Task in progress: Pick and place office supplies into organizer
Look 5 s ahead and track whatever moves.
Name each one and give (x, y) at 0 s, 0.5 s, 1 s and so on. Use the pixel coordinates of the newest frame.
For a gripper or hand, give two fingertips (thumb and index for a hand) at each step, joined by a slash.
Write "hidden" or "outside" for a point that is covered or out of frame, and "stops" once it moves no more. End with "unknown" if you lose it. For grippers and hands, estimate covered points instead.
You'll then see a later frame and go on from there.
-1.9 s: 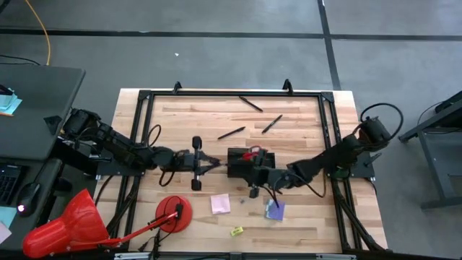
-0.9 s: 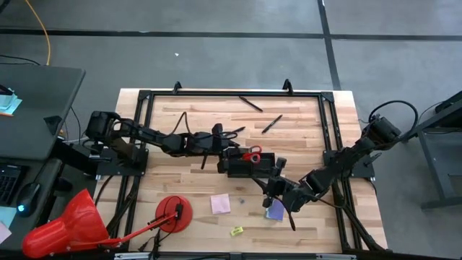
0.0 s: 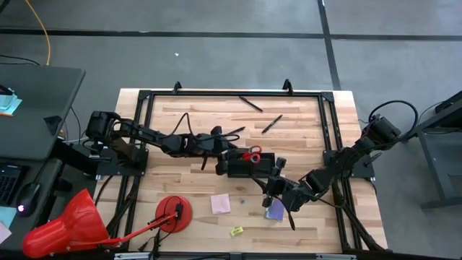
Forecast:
robot's left gripper: (238, 147)/(239, 152) (239, 145)/(239, 157) (231, 152)/(231, 165) (225, 168)/(224, 178) (218, 158)/(218, 165) (218, 154)/(218, 161) (216, 143)/(218, 150) (216, 133)/(218, 139) (216, 129)/(218, 135) stops
robot's right gripper: (252, 177)/(254, 170) (251, 174)/(254, 167) (253, 165)/(255, 158) (255, 163)/(257, 156) (267, 151)/(269, 144) (274, 128)/(276, 122) (276, 113)/(279, 107) (274, 108)/(277, 103) (278, 96)/(282, 91) (274, 100)/(278, 95) (272, 102)/(275, 97)

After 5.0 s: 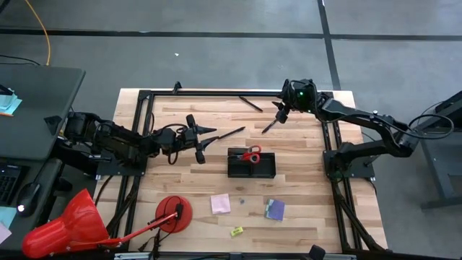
robot's right gripper: (272, 102)/(275, 97) (272, 102)/(276, 97) (272, 100)/(275, 95) (271, 104)/(273, 98) (271, 113)/(273, 108) (269, 104)/(270, 97) (274, 117)/(274, 110) (276, 117)/(275, 111) (279, 120)/(277, 114) (278, 119)/(277, 113) (276, 125)/(274, 120)

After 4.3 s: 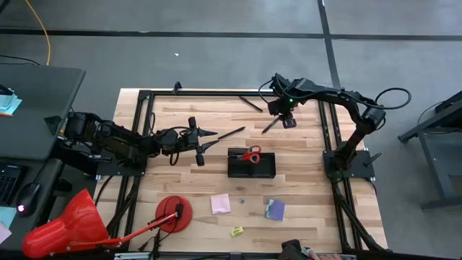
black pen: (272, 124) (271, 123) (270, 122) (269, 121) (267, 122) (265, 122) (261, 122) (254, 121) (247, 120) (238, 128) (233, 142)
hand on the right: (309, 251)/(320, 256) (304, 251)/(315, 255) (300, 251)/(310, 254) (295, 251)/(305, 253) (294, 253)/(304, 254) (293, 254)/(303, 256) (292, 256)/(302, 257) outside outside outside outside
robot's right gripper: (278, 119)/(277, 113) (278, 122)/(276, 117) (274, 126)/(272, 121) (272, 124)/(271, 119) (271, 127)/(269, 125) (268, 124)/(268, 124) (264, 119)/(264, 119) (259, 104)/(259, 104) (248, 113)/(248, 113) (238, 132)/(238, 132) (230, 147)/(230, 147)

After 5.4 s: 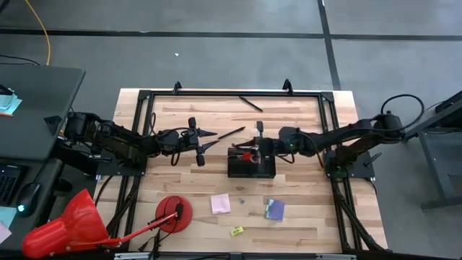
robot's left gripper: (217, 134)/(219, 140) (223, 132)/(224, 139) (226, 137)/(227, 143) (228, 136)/(229, 143) (234, 138)/(234, 145) (234, 141)/(234, 143) (234, 142)/(234, 143) (233, 142)/(234, 144) (233, 139)/(233, 141) (237, 143)/(237, 146) (237, 144)/(238, 150)
robot's right gripper: (236, 148)/(236, 148) (234, 147)/(234, 147) (231, 142)/(231, 142) (231, 141)/(231, 141) (231, 142)/(231, 142) (231, 142)/(231, 142) (231, 142)/(231, 142) (233, 146)/(234, 138) (244, 136)/(247, 126) stops

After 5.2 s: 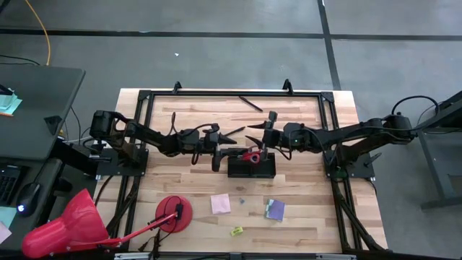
robot's left gripper: (237, 143)/(238, 151) (233, 138)/(235, 146) (219, 123)/(222, 130) (220, 110)/(224, 116) (218, 114)/(222, 120) (217, 121)/(220, 126) (216, 124)/(220, 130) (215, 127)/(218, 133) (217, 130)/(220, 136) stops
robot's right gripper: (245, 135)/(247, 127) (246, 137)/(248, 130) (248, 135)/(249, 128) (249, 137)/(250, 129) (248, 139)/(249, 132) (248, 143)/(249, 136) stops

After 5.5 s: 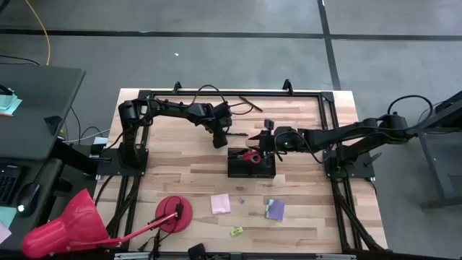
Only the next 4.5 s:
black pen: (234, 134) (235, 131) (236, 129) (241, 124) (243, 123) (243, 127) (243, 130) (243, 133) (243, 135) (244, 136)
robot's left gripper: (221, 131)/(222, 135) (222, 132)/(222, 134) (224, 132)/(224, 132) (229, 128)/(229, 128) (233, 118)/(233, 118) (234, 118)/(234, 118) (235, 134)/(235, 134) (236, 139)/(236, 140) stops
robot's right gripper: (248, 146)/(248, 139) (245, 144)/(246, 137) (244, 140)/(245, 134) (246, 129)/(249, 123) (255, 119)/(259, 113) (273, 125)/(276, 119) (272, 140)/(272, 132) (255, 138)/(256, 127) (246, 136)/(246, 126) (246, 137)/(246, 135)

